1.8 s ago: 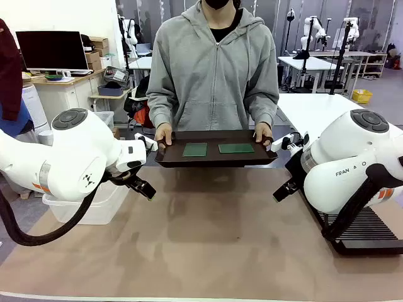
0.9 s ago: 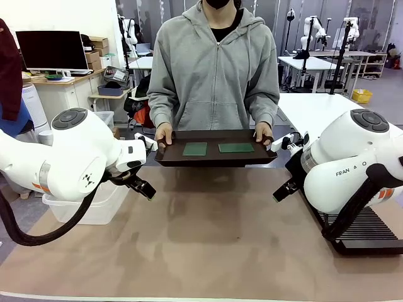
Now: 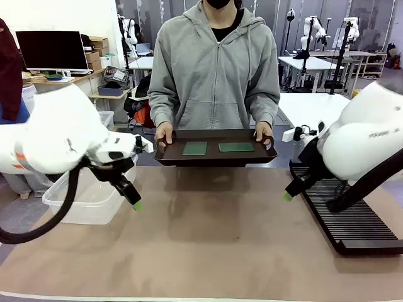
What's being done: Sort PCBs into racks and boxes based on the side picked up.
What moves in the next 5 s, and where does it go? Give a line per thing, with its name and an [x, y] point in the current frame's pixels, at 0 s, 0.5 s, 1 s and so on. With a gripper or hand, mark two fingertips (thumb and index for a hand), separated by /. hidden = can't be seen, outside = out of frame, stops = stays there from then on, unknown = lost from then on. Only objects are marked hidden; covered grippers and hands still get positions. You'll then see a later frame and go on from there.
robot's left gripper: [137, 209]/[124, 194] [126, 170]/[119, 159] [127, 150]/[119, 141] [118, 141]/[114, 133] [69, 90]/[78, 80] [31, 56]/[45, 49] [23, 48]/[38, 43] [24, 49]/[39, 44] [18, 34]/[26, 31] [7, 25]/[11, 22] [6, 26]/[10, 22]
robot's right gripper: [308, 187]/[288, 199] [322, 163]/[307, 172] [325, 156]/[311, 164] [327, 154]/[314, 162] [376, 91]/[371, 95] outside outside outside outside outside outside

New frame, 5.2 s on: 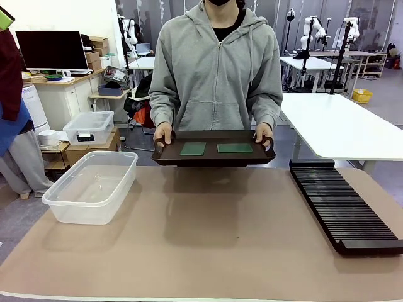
dark brown tray: [214, 149] [215, 149] [216, 149] [212, 149] [213, 150] [216, 148] [212, 146] [206, 145] [207, 148] stops
green circuit board: [193, 149] [193, 149] [195, 149] [191, 148] [190, 147] [176, 113] [153, 100] [145, 105] [149, 109] [154, 113] [155, 113]
green circuit board: [235, 148] [236, 148] [237, 148] [233, 148] [235, 148] [236, 147] [232, 145] [225, 143] [227, 147] stops
hand on the left: [168, 143]/[161, 147] [168, 143]/[161, 147] [169, 143]/[161, 148] [205, 138]/[179, 146] [197, 142]/[177, 146] [185, 118]/[176, 122] [161, 95]/[142, 102] [151, 99]/[130, 107] [154, 104]/[133, 111] [158, 108]/[139, 115] [159, 107]/[140, 115]
hand on the right: [258, 142]/[265, 146] [258, 143]/[266, 147] [259, 142]/[268, 147] [256, 142]/[264, 147] [257, 142]/[265, 146] [258, 140]/[267, 145] [253, 138]/[262, 142] [246, 136]/[254, 140] [249, 138]/[258, 142] [251, 142]/[260, 146] [251, 142]/[260, 145]

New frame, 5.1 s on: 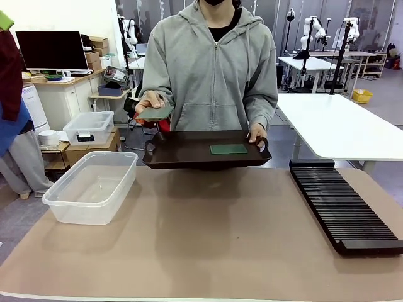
robot's left gripper: [6, 26]/[10, 25] [24, 24]/[16, 44] [57, 35]/[49, 64] [57, 32]/[48, 61] [93, 29]/[82, 65] [109, 57]/[103, 92] [118, 80]/[116, 114] [120, 81]/[118, 115] [134, 97]/[132, 127] [142, 98]/[141, 127] [155, 107]/[154, 116]

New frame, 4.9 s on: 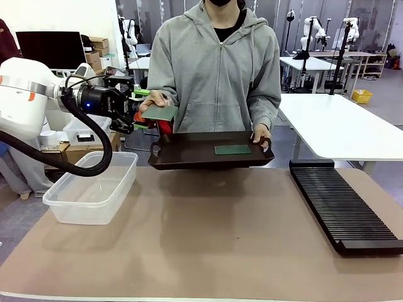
dark brown tray: [211, 150] [210, 150] [210, 150] [211, 150] [210, 151] [210, 150] [207, 147] [208, 142] [212, 142] [216, 142] [219, 142]
green circuit board: [159, 113] [156, 113] [154, 112] [153, 110] [152, 111] [152, 111] [152, 111] [152, 111] [147, 112] [132, 115] [105, 118]
green circuit board: [232, 150] [231, 149] [232, 149] [232, 150] [232, 150] [232, 149] [229, 145] [229, 141] [233, 141] [237, 142] [239, 142]
hand on the left: [162, 106]/[144, 113] [160, 105]/[142, 112] [159, 104]/[142, 111] [158, 102]/[142, 110] [158, 103]/[142, 110] [158, 103]/[142, 110] [153, 123]/[136, 148] [158, 132]/[148, 142] [161, 133]/[153, 142] [165, 136]/[157, 142] [167, 138]/[159, 142]
hand on the right: [255, 142]/[264, 147] [254, 142]/[263, 147] [254, 142]/[263, 147] [255, 142]/[264, 147] [254, 142]/[263, 147] [254, 142]/[263, 146] [251, 138]/[260, 142] [250, 135]/[260, 138] [255, 134]/[264, 138] [258, 135]/[268, 139] [261, 136]/[270, 140]
robot's left gripper: [154, 104]/[153, 119] [156, 110]/[156, 113] [156, 112]/[156, 112] [155, 112]/[155, 113] [155, 113]/[155, 113] [155, 113]/[155, 114] [155, 113]/[155, 114] [155, 113]/[155, 114] [155, 114]/[155, 114] [149, 115]/[149, 115] [108, 123]/[108, 124]

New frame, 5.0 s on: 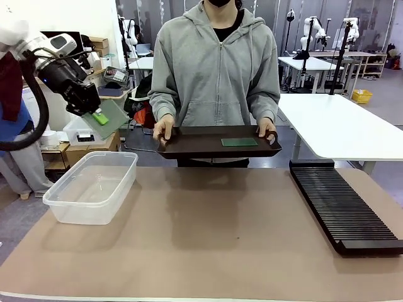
green circuit board: [105, 118] [91, 137] [101, 169] [103, 175] [106, 180] [106, 186] [104, 190] [101, 194] [99, 199] stops
robot's left gripper: [108, 123]/[108, 124] [91, 143]/[90, 143] [102, 174]/[101, 174] [105, 186]/[104, 186] [106, 186]/[105, 186] [106, 193]/[106, 193] [109, 197]/[102, 197] [108, 185]/[90, 186] [107, 179]/[86, 179] [108, 178]/[86, 178] [106, 173]/[85, 173]

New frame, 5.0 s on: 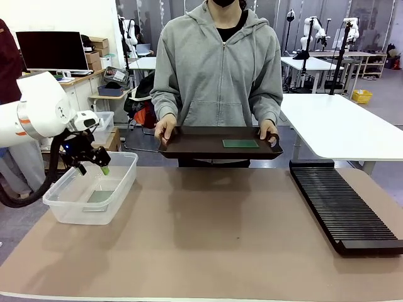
hand on the right: [263, 138]/[272, 142] [263, 139]/[272, 142] [263, 139]/[272, 143] [262, 139]/[272, 143] [261, 140]/[271, 143] [261, 140]/[270, 143] [262, 140]/[271, 143] [262, 140]/[271, 144] [267, 133]/[283, 137] [234, 134]/[264, 143] [240, 142]/[264, 150]
robot's left gripper: [106, 173]/[85, 173] [79, 143]/[64, 142] [63, 112]/[51, 109] [45, 89]/[37, 84] [34, 78]/[27, 73] [33, 74]/[27, 69] [21, 45]/[18, 42] [17, 33]/[16, 29] stops

